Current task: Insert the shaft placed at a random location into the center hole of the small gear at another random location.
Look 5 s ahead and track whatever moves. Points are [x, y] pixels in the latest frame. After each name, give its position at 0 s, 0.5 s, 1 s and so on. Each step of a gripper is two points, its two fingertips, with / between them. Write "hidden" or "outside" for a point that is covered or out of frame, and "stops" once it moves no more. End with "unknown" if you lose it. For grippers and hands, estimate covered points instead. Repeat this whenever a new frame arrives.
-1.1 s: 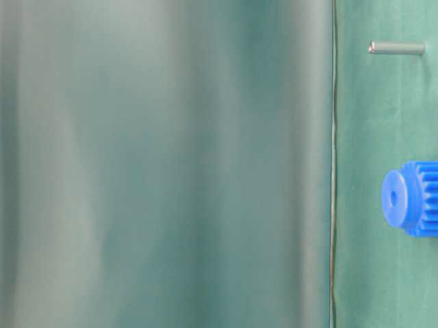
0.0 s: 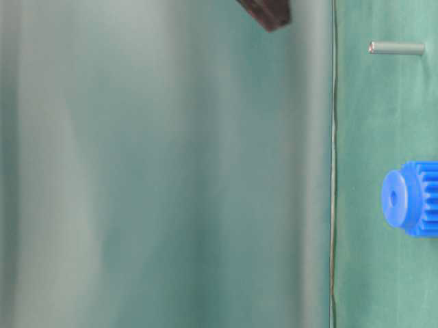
silver metal shaft: [397, 48] [397, 48] [397, 48] [397, 48] [396, 47] [338, 52] [335, 59] [333, 113] [330, 168] [330, 193] [344, 195]
black robot gripper: [281, 25]/[272, 27] [313, 35]/[305, 35] [345, 45]/[339, 43] [377, 55]/[372, 52] [375, 54]/[372, 51] [318, 59]/[316, 57] [316, 66]/[314, 63] [313, 120]/[311, 117] [309, 176]/[307, 172] [309, 201]/[307, 197] [322, 202]/[320, 199]

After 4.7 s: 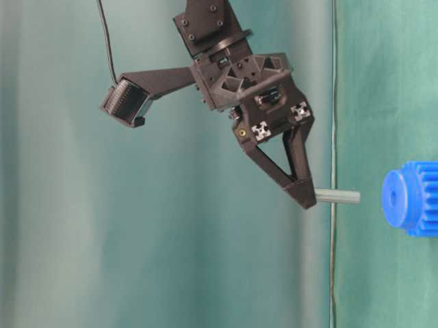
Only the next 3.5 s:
silver metal shaft: [331, 195] [356, 194] [359, 195] [349, 197] [350, 199] [374, 198] [398, 197] hidden
black robot gripper: [309, 203]/[307, 200] [335, 202]/[332, 198] [338, 203]/[335, 199] [327, 205]/[325, 201] [328, 207]/[325, 203] [352, 206]/[349, 203] [377, 206]/[374, 203] [387, 208]/[384, 204]

